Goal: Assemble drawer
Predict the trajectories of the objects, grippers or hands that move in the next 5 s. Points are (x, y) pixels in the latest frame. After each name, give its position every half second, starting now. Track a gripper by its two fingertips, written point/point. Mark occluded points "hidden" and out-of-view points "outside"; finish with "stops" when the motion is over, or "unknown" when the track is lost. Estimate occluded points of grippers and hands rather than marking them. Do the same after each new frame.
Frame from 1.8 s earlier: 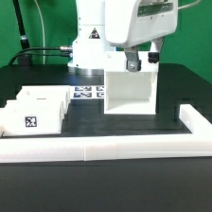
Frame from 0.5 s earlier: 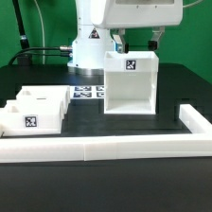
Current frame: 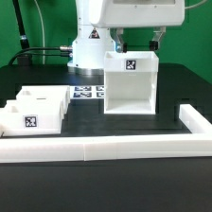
white drawer housing: (131, 83) (131, 83) (131, 83) (131, 83) (130, 83) (129, 83) (128, 90) (127, 99) (126, 101) (126, 99) (134, 96)
gripper: (125, 52)/(152, 50) (132, 53)/(162, 52) (133, 54)/(163, 53) (139, 63)/(168, 61) (149, 63)/(158, 63) (153, 63)/(154, 63) (151, 66)/(152, 66) (153, 78)/(155, 77) (154, 79)/(157, 78) (157, 79)/(160, 79) (161, 77)/(164, 77)

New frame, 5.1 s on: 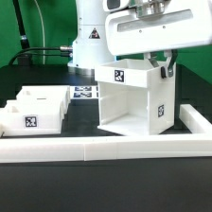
white drawer housing: (136, 96) (148, 96) (159, 96) (168, 98) (171, 103) stops
gripper: (161, 77)/(164, 77) (166, 79)/(167, 79) (172, 80)/(172, 80) (180, 83)/(181, 83) (183, 88)/(184, 89) (185, 89)/(186, 89) (182, 87)/(190, 89) (179, 85)/(196, 88) (163, 52)/(183, 47) (149, 54)/(182, 48) (128, 53)/(165, 45)

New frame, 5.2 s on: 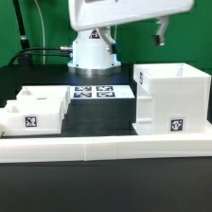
white drawer with knob: (33, 117) (33, 117) (33, 117) (33, 117) (33, 117) (33, 117) (33, 117) (33, 117) (35, 116) (36, 116) (42, 110)
gripper: (123, 53)/(161, 46) (80, 63)/(115, 60) (81, 63)/(116, 60) (60, 84)/(93, 83) (50, 95)/(84, 93) (50, 95)/(84, 93) (42, 111)/(75, 108) (44, 117)/(77, 116) (56, 117)/(65, 116) (59, 117)/(61, 116) (70, 108)/(72, 107)

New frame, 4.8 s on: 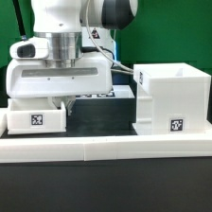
white drawer with knob: (37, 116) (50, 101) (61, 100) (77, 105) (90, 110) (102, 114) (110, 118) (115, 120) (114, 120) (115, 121) (119, 123)
gripper: (60, 116)/(62, 116) (76, 96)/(78, 95) (77, 101)/(79, 101) (77, 102)/(78, 101) (84, 106)/(84, 105) (96, 110)/(96, 109) (98, 113)/(98, 112) (100, 114)/(100, 114) (102, 116)/(102, 115) (101, 116)/(101, 115) (108, 117)/(108, 117)

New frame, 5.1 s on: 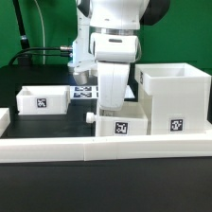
white drawer with knob: (120, 123) (127, 123) (127, 122) (129, 122) (129, 124) (129, 126) stops
gripper: (107, 117)/(107, 117) (112, 118)/(112, 117) (113, 119)/(113, 118) (114, 119)/(114, 118) (115, 119)/(115, 118) (115, 118)/(113, 110) (106, 98)/(104, 89) (79, 99)/(79, 90) (70, 106)/(70, 95) (67, 118)/(67, 105) (90, 124)/(90, 110)

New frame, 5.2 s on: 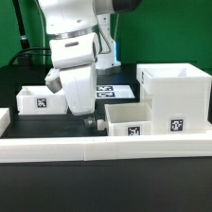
white drawer with knob: (131, 126) (140, 126) (153, 125) (161, 125) (165, 125) stops
gripper: (90, 124)/(91, 110) (98, 126)/(97, 112) (112, 125)/(110, 111) (125, 124)/(122, 109) (112, 115)/(112, 102) (88, 100)/(92, 89) (84, 100)/(90, 88) (62, 88)/(81, 80) (59, 88)/(85, 81) (52, 86)/(83, 83) (52, 86)/(83, 83)

